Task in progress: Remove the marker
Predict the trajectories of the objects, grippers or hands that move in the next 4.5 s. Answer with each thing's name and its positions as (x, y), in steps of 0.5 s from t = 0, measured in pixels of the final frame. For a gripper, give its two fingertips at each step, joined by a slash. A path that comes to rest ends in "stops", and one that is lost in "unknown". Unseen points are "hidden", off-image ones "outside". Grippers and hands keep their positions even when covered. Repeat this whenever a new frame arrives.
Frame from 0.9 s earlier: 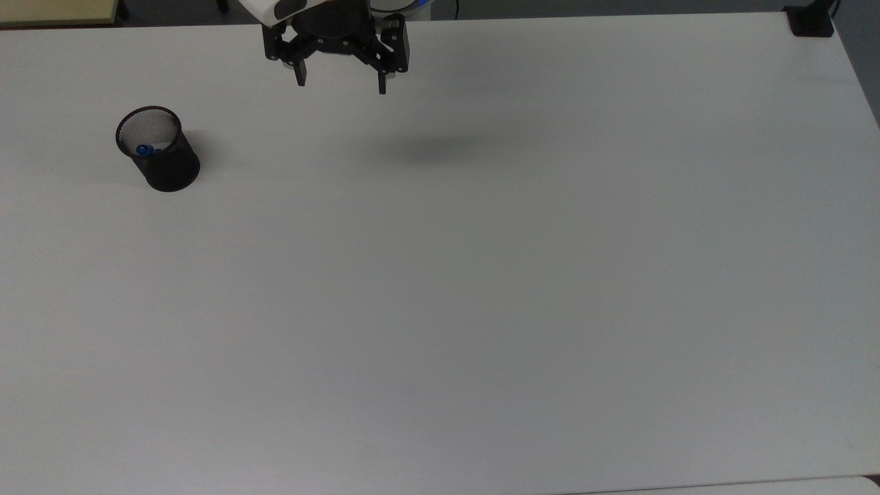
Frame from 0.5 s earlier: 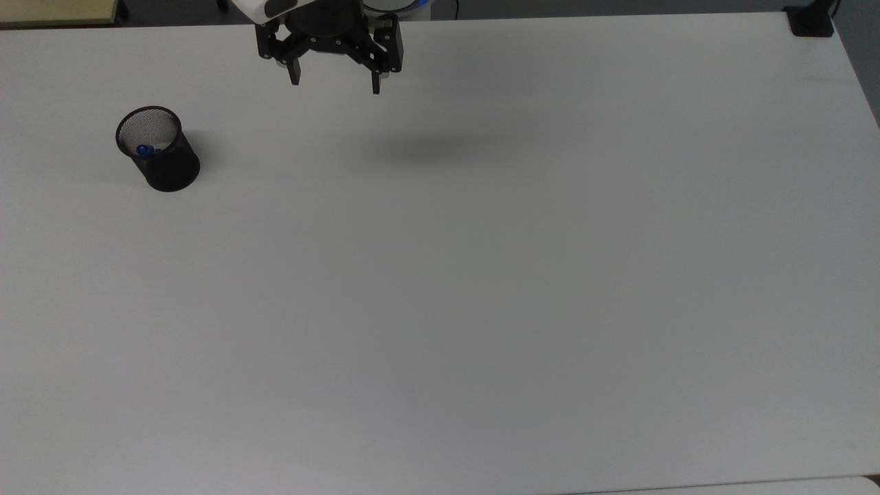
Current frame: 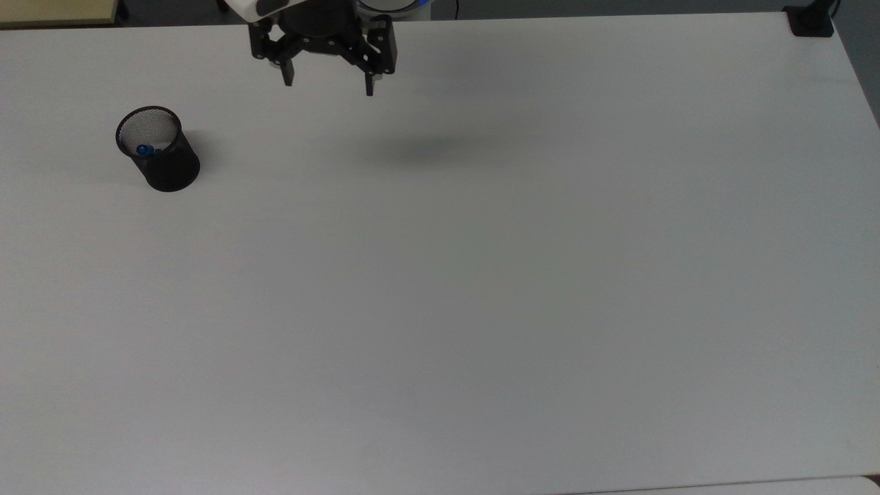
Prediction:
blue-capped marker: (162, 155) (162, 155) (162, 155) (162, 155) (157, 151) (129, 125) (153, 97) (223, 106) (262, 154) (273, 165)
gripper: (293, 80)/(367, 88) (187, 94)/(261, 108) (106, 120)/(174, 130) (128, 154)/(164, 158) (136, 156)/(150, 157) (107, 138)/(122, 140) (116, 89)/(131, 91) (215, 118)/(228, 118) (245, 159)/(260, 160) (252, 163)/(312, 167)

